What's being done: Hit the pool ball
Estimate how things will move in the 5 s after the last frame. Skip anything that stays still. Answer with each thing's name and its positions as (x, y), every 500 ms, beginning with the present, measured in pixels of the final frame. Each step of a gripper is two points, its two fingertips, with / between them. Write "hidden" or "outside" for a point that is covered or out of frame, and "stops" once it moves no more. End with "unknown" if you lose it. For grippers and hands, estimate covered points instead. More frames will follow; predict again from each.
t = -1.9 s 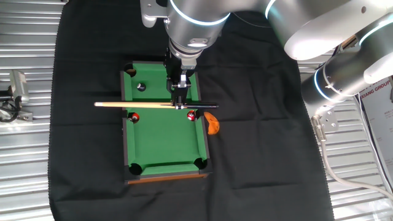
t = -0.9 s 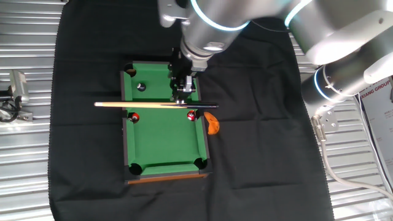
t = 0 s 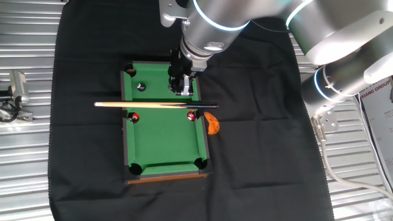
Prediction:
gripper: (172, 88)/(172, 88) (171, 88)/(171, 88) (172, 88)/(172, 88) (172, 88)/(172, 88) (170, 88)/(170, 88) (169, 94)/(169, 94) (169, 97)/(169, 97) (169, 98)/(169, 98) (169, 100)/(169, 100) (168, 106)/(167, 102) (170, 110)/(169, 98)

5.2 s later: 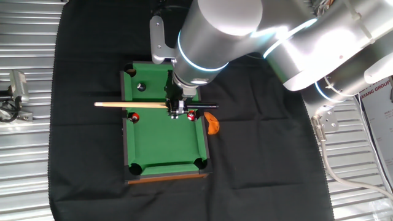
wooden pool cue with black handle: (157, 105) (157, 105) (157, 105) (157, 105) (157, 105) (157, 105) (157, 105) (159, 103) (167, 100) (171, 99) (173, 99)
gripper: (170, 111)/(169, 98) (170, 111)/(168, 98) (170, 109)/(169, 97) (169, 111)/(168, 98) (168, 109)/(168, 102) (168, 109)/(167, 103) (168, 108)/(167, 104) (171, 106)/(171, 101) (177, 104)/(177, 100) (182, 102)/(182, 97) (183, 102)/(183, 98)

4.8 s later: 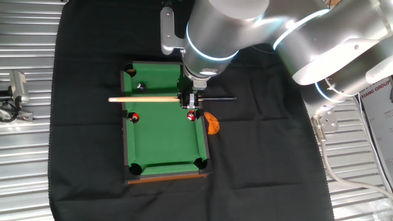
wooden pool cue with black handle: (173, 99) (173, 99) (173, 99) (174, 98) (175, 98) (178, 98) (181, 98) (184, 102) (188, 104) (191, 104) (195, 104)
gripper: (183, 102)/(182, 98) (183, 102)/(183, 98) (183, 102)/(183, 98) (184, 102)/(184, 98) (184, 102)/(184, 98) (188, 103)/(188, 98) (189, 103)/(190, 98) (193, 107)/(193, 103) (198, 109)/(199, 105) (202, 110)/(203, 105) (203, 109)/(203, 105)

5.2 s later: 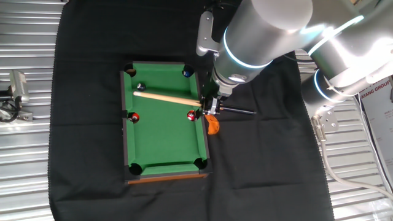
wooden pool cue with black handle: (195, 103) (197, 99) (198, 97) (200, 95) stops
gripper: (203, 108)/(203, 104) (205, 103)/(205, 99) (205, 102)/(206, 98) (209, 100)/(210, 95) stops

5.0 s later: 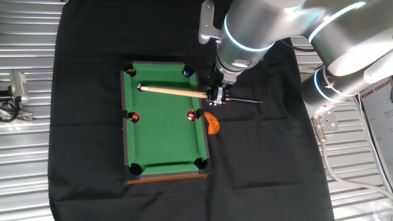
wooden pool cue with black handle: (201, 95) (202, 95) (202, 95) (203, 95) (206, 96) (208, 96) (210, 96) stops
gripper: (210, 100)/(210, 96) (210, 100)/(210, 96) (210, 100)/(210, 96) (210, 100)/(211, 96) (214, 100)/(214, 96) (216, 101)/(216, 96) stops

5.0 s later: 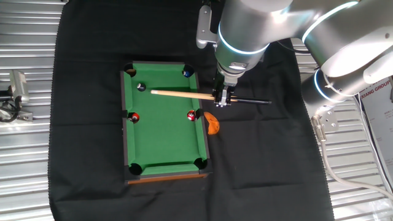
wooden pool cue with black handle: (211, 97) (210, 97) (209, 97) (207, 95) (203, 93) (201, 93) (206, 93) (211, 92) (212, 92) (211, 92) (208, 92)
gripper: (218, 101)/(218, 97) (218, 101)/(218, 97) (217, 101)/(217, 97) (214, 100)/(215, 96) (208, 97)/(208, 93) (209, 97)/(209, 92) (213, 96)/(213, 92) (218, 96)/(218, 92) (220, 95)/(220, 91) (219, 96)/(219, 91) (213, 96)/(212, 92)

